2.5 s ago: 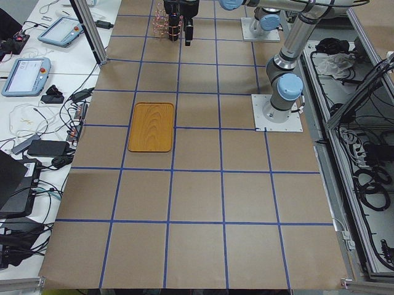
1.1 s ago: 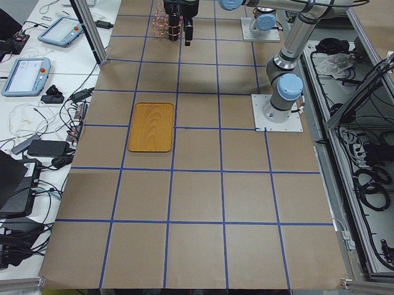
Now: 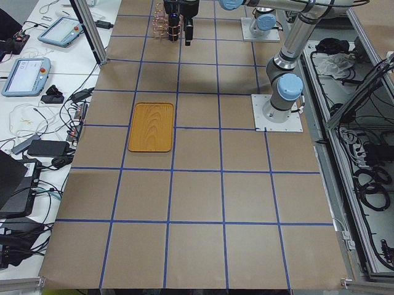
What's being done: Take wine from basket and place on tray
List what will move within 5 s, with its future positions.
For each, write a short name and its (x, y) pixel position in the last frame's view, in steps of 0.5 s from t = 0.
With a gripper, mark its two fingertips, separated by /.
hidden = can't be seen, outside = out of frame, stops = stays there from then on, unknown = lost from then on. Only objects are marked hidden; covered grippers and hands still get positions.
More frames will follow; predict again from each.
robot's right gripper: (172, 1)/outside (172, 0)/outside (172, 1)/outside (173, 2)/outside (174, 2)/outside (174, 1)/outside outside outside outside (194, 11)/(194, 8) (191, 33)/(192, 30)

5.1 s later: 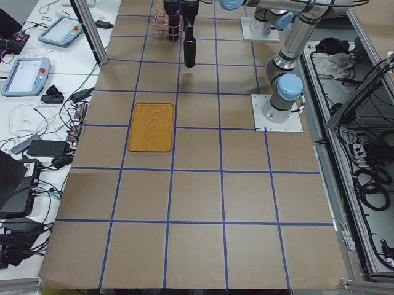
dark wine bottle: (190, 50) (191, 54) (191, 56) (190, 57) (190, 57) (190, 57) (190, 57) (187, 58) (180, 60) (167, 73) (149, 95)
robot's left gripper: (188, 46)/(186, 32) (188, 46)/(186, 32) (188, 46)/(186, 32) (187, 46)/(186, 33) (185, 41)/(184, 28) (187, 41)/(187, 30) (190, 46)/(190, 37) (190, 45)/(190, 41) (185, 44)/(185, 41) (164, 59)/(165, 55) (146, 84)/(148, 79)
robot's right gripper: (191, 35)/(192, 32) (192, 41)/(192, 38) (191, 44)/(192, 40) (186, 29)/(188, 20) outside outside stops

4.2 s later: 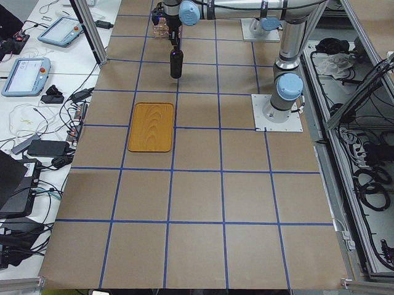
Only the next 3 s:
dark wine bottle: (176, 61) (158, 84) (146, 102) (147, 109) (148, 116) stops
robot's left gripper: (176, 49)/(177, 45) (152, 72)/(154, 67) (146, 93)/(148, 89) (149, 103)/(151, 98) (149, 104)/(153, 94) (161, 77)/(165, 63) (182, 42)/(181, 29)

